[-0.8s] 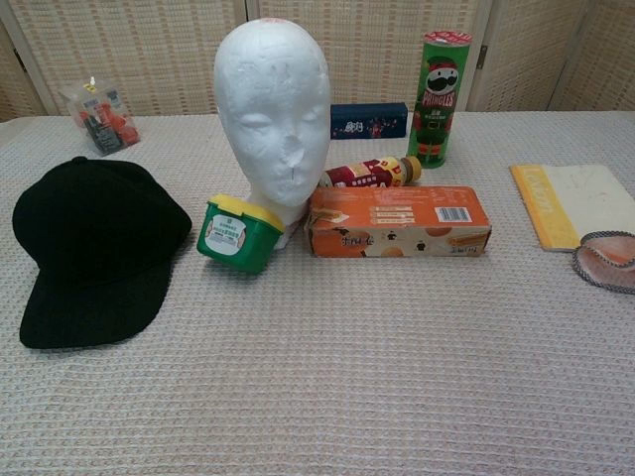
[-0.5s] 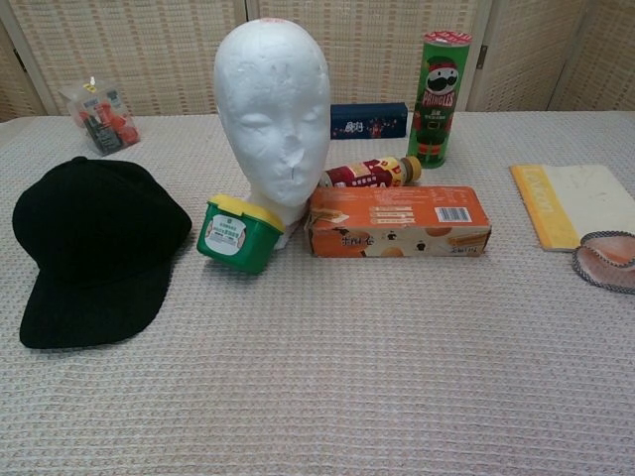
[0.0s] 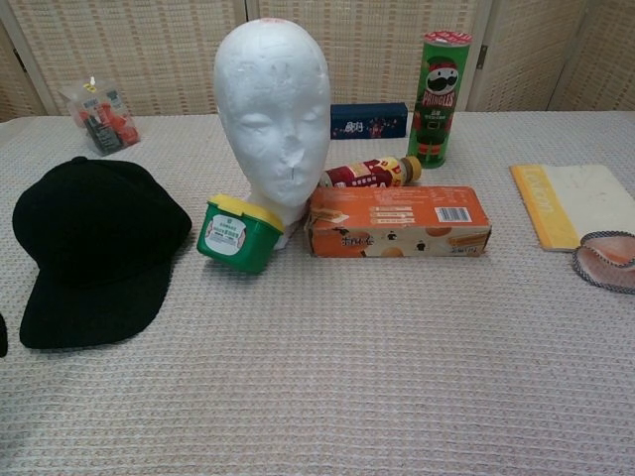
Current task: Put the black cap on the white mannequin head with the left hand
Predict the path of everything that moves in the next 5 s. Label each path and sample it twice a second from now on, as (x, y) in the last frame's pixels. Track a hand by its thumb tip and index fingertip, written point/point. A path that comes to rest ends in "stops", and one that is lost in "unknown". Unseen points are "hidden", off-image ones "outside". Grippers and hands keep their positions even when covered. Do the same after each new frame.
black baseball cap: (97, 248) (97, 248) (97, 248) (93, 241) (95, 222) (96, 196) (88, 146) (101, 70) (181, 0) (269, 0) (321, 21)
left robot hand: (0, 397)/(3, 351) (101, 379)/(120, 332) (96, 358)/(115, 323) (76, 339)/(87, 313) (55, 306)/(65, 284) (28, 261)/(36, 241) (0, 205)/(3, 185) outside outside outside outside

